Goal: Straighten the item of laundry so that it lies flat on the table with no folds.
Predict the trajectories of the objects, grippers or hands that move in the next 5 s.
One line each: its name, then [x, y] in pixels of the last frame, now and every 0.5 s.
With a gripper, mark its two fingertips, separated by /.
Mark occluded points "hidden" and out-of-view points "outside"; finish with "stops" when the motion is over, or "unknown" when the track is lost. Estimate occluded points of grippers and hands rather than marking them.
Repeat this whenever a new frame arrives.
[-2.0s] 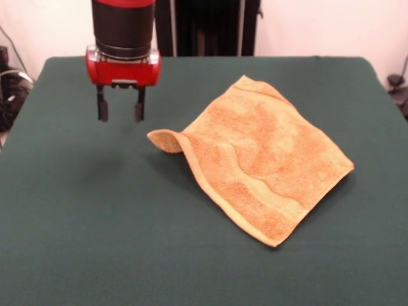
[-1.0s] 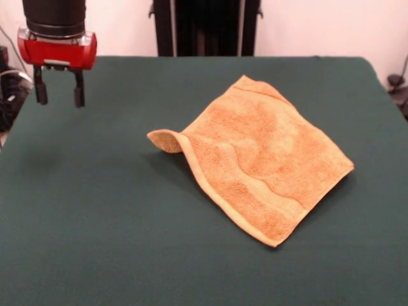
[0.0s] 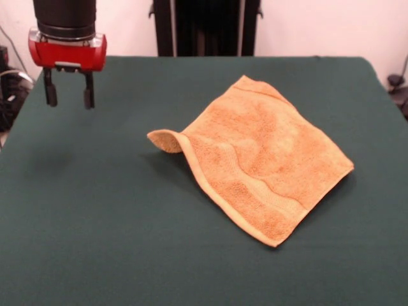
gripper: [88, 108]/[62, 106] [105, 111]/[78, 109] [114, 112]/[88, 111] [118, 113]/[91, 112] [127, 114]/[101, 113] [130, 113]/[103, 113] [123, 110]/[96, 109] [132, 111]/[105, 110] [143, 113]/[116, 112] [145, 114]/[118, 113] [147, 113]/[120, 113]

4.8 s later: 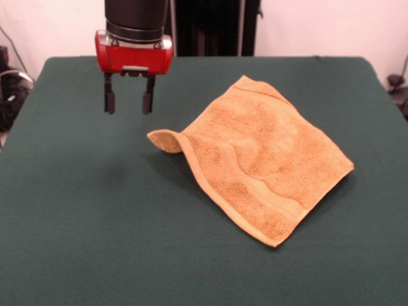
gripper: [145, 113]/[118, 112] [148, 113]/[121, 113] [147, 113]/[120, 113] [136, 113]/[109, 112] [136, 116]/[109, 115] [140, 119]/[114, 119] [146, 122]/[119, 123] [146, 122]/[119, 124] [151, 123]/[124, 125] [164, 124]/[138, 127] [175, 125]/[150, 128]

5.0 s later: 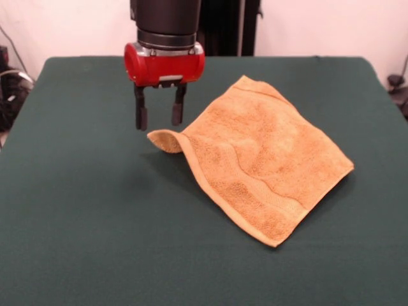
gripper: [175, 125]/[150, 128] [178, 125]/[153, 128] [185, 125]/[160, 129] [181, 119]/[157, 123] [177, 109]/[153, 112] [178, 106]/[154, 110] [173, 115]/[148, 118] [182, 123]/[157, 127] [187, 122]/[163, 126] [187, 116]/[163, 120] [191, 123]/[166, 128]

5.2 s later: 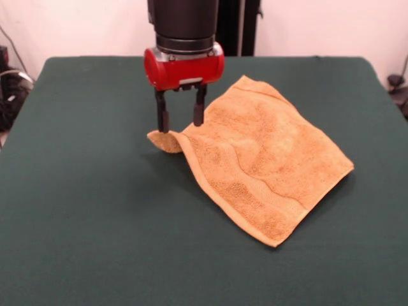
gripper: [197, 125]/[172, 130] [201, 126]/[176, 131] [201, 125]/[175, 130] [196, 125]/[170, 130] [189, 126]/[163, 130] [186, 129]/[160, 134] [198, 128]/[190, 130] [196, 124]/[196, 124] [193, 124]/[193, 124] [190, 126]/[190, 126] [186, 126]/[186, 126]

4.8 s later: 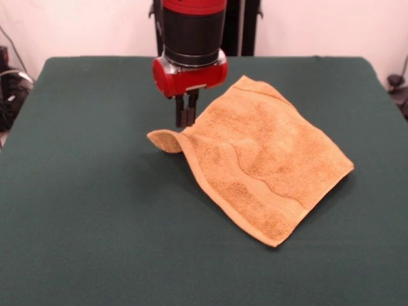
gripper: [189, 126]/[189, 126] [184, 128]/[184, 128] [183, 128]/[183, 128] stops

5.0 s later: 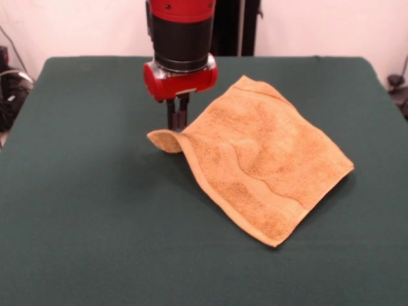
gripper: [181, 128]/[181, 128] [181, 128]/[181, 128] [181, 128]/[181, 128] [184, 127]/[177, 129] [192, 125]/[170, 131] [192, 125]/[169, 131] [191, 125]/[168, 131] [192, 133]/[170, 139] [192, 142]/[172, 149] [182, 146]/[179, 147] [178, 146]/[178, 146]

